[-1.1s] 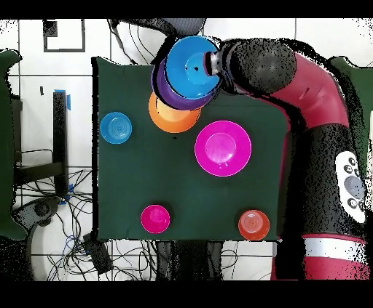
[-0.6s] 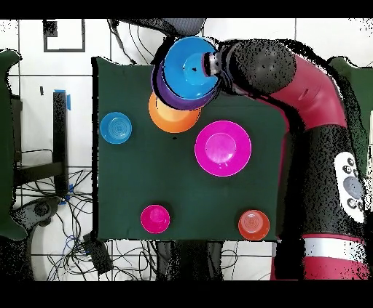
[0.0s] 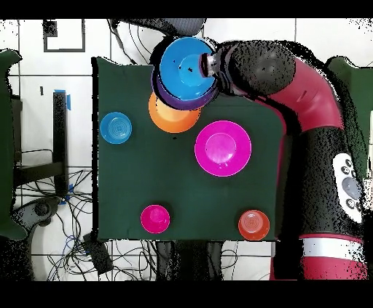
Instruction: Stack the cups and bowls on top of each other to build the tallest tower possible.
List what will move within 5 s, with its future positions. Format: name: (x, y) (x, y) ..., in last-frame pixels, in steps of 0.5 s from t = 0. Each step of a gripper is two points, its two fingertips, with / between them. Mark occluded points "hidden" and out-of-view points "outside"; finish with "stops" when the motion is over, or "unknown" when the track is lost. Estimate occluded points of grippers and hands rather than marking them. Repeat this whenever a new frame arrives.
gripper: (212, 60)/(212, 60) (210, 63)/(210, 63) (209, 63)/(209, 63) (208, 63)/(208, 63) (206, 63)/(206, 63) (207, 63)/(207, 63) (207, 63)/(207, 63) (199, 62)/(213, 61) stops

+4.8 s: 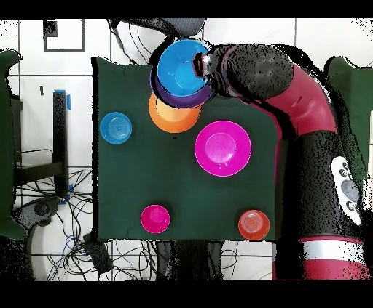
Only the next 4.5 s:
blue bowl: (185, 68) (183, 67) (182, 67) (181, 67) (183, 65) (216, 44) (234, 38) hidden hidden (265, 27)
purple bowl: (182, 77) (181, 76) (181, 76) (180, 76) (181, 70) hidden hidden hidden (235, 53) (236, 51)
green bowl: hidden hidden hidden hidden (180, 76) (207, 44) (270, 43) hidden hidden hidden
green cup: hidden hidden hidden hidden hidden (194, 60) (200, 56) hidden hidden hidden
red-orange cup: hidden hidden hidden hidden hidden (188, 80) (209, 78) (229, 79) (250, 81) (266, 87)
gripper: (198, 60)/(212, 59) (196, 60)/(210, 59) (196, 61)/(210, 60) (195, 63)/(210, 62) (198, 65)/(212, 64) (204, 65)/(219, 64) (210, 64)/(225, 62) (223, 56)/(238, 55) (242, 37)/(256, 35) (254, 41)/(267, 40)

